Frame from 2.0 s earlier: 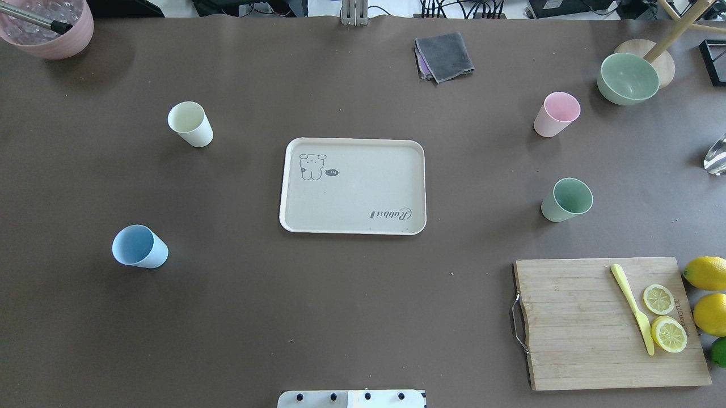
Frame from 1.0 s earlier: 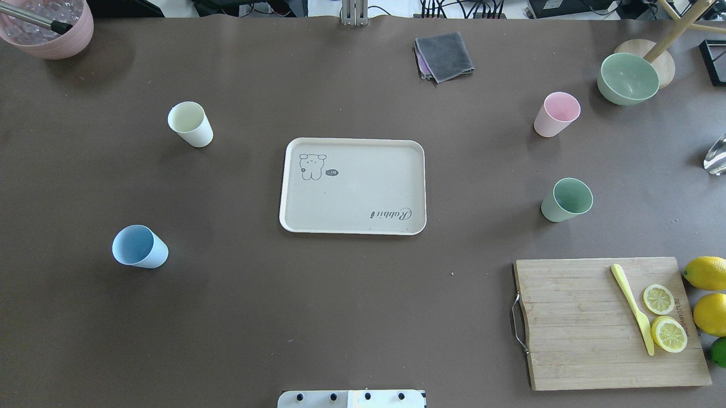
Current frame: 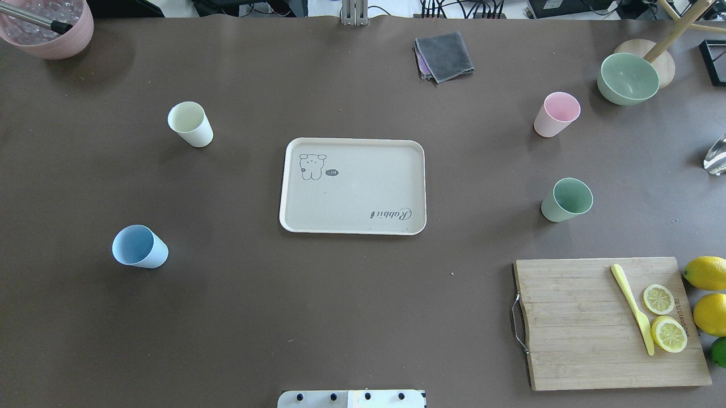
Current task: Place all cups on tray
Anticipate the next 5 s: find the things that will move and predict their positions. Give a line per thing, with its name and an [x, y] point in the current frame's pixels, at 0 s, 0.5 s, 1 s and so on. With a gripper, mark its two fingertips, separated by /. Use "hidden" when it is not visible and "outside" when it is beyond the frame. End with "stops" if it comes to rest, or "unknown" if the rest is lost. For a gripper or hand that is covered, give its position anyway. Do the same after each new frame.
green cup: [567, 199] [567, 199] [567, 199] [567, 199] [567, 199] [567, 199] [566, 199] [560, 192] [522, 171] [444, 167] [408, 175]
robot's left gripper: outside outside outside outside outside outside outside outside outside/[42, 147] [83, 190]/[125, 188] [102, 224]/[141, 225]
robot's right gripper: outside outside outside [672, 179]/[699, 165] [606, 194]/[633, 180] [578, 196]/[605, 183] [575, 200]/[602, 189] [571, 193]/[576, 193] [541, 170]/[542, 170] [455, 165]/[456, 165] [419, 179]/[420, 179]

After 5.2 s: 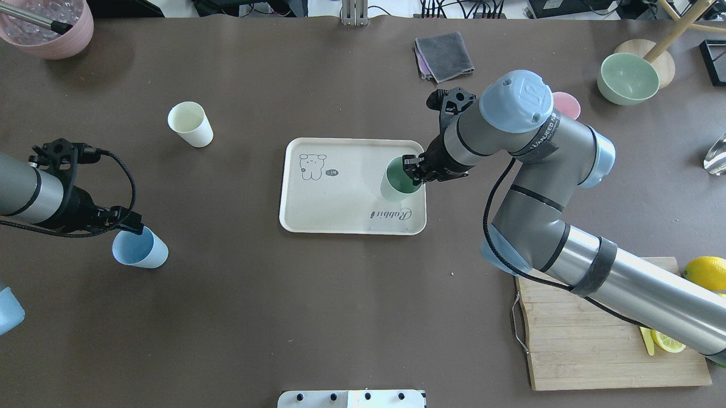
blue cup: [140, 247] [144, 244] [149, 241] [166, 235] [230, 211] [294, 188] [315, 181] stops
pink cup: [557, 114] [557, 114] [557, 114] [557, 114] [557, 114] [557, 114] [557, 114] [557, 114] [550, 115] [497, 113] [440, 123]
robot's left gripper: [100, 231]/[139, 232] [102, 241]/[138, 242] [126, 240]/[133, 240] [179, 214]/[180, 214] [257, 180]/[258, 180] [296, 179]/[297, 179] [297, 183]/[314, 181] [236, 137]/[279, 136] [135, 91]/[178, 95] [139, 104]/[177, 108] [157, 118]/[180, 120]
robot's right gripper: [415, 181]/[416, 181] [412, 185]/[413, 186] [404, 182]/[418, 183] [425, 155]/[467, 160] [526, 120]/[566, 120] [564, 103]/[603, 103] [566, 102]/[602, 104] [563, 113]/[593, 115] [556, 117]/[558, 117] [493, 106]/[495, 106] [430, 140]/[432, 140]

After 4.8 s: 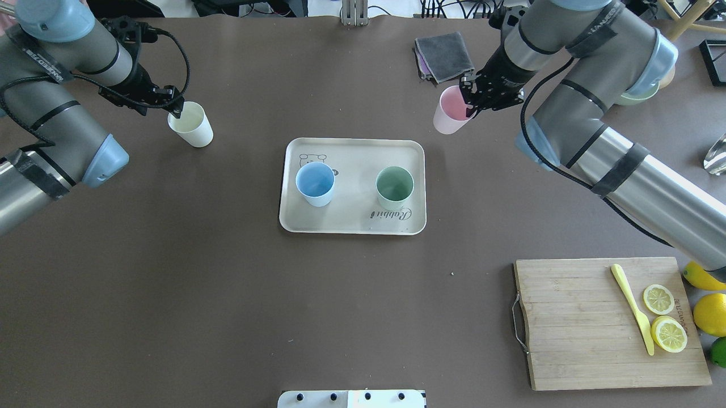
pink cup: [455, 110] [421, 138] [398, 157] stops
cream cup: [191, 124] [218, 115] [260, 116] [306, 135] [319, 148] stops
robot's left gripper: [147, 114]/[182, 118] [185, 114]/[186, 114] [246, 112]/[247, 112] [303, 140]/[306, 139] [232, 122]/[271, 120] [76, 101]/[117, 109] outside outside outside outside outside
robot's right gripper: [453, 123]/[455, 123] [418, 154]/[420, 154] [406, 150]/[424, 153] [432, 114]/[471, 124] [508, 110]/[547, 118] [600, 130]/[639, 132] [667, 145]/[706, 142] [705, 153]/outside stops

